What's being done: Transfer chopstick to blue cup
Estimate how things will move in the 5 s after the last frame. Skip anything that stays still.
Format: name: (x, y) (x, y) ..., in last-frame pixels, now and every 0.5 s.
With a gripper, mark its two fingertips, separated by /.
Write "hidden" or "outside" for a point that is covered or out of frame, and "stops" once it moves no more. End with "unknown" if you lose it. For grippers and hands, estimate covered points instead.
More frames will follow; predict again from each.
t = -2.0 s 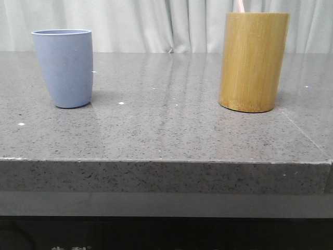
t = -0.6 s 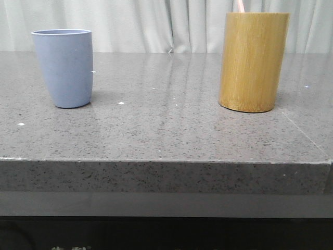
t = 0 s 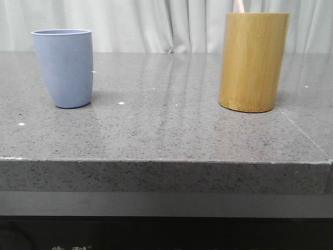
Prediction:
blue cup: (66, 67) (66, 67) (66, 67) (66, 67) (66, 67) (66, 67) (77, 63) (130, 44) (158, 49) (165, 64) (168, 69)
black gripper: outside outside outside outside outside (74, 54)/(112, 56) (99, 58)/(109, 58) (151, 39)/(161, 38) (179, 41)/(190, 40) (186, 49)/(199, 49) outside

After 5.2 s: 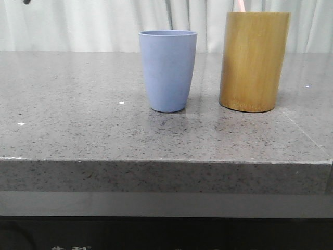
pink chopstick: (247, 29) (247, 29) (247, 29) (247, 29) (247, 29) (248, 28) (262, 14) (221, 8) (164, 13) (156, 20) (149, 27)

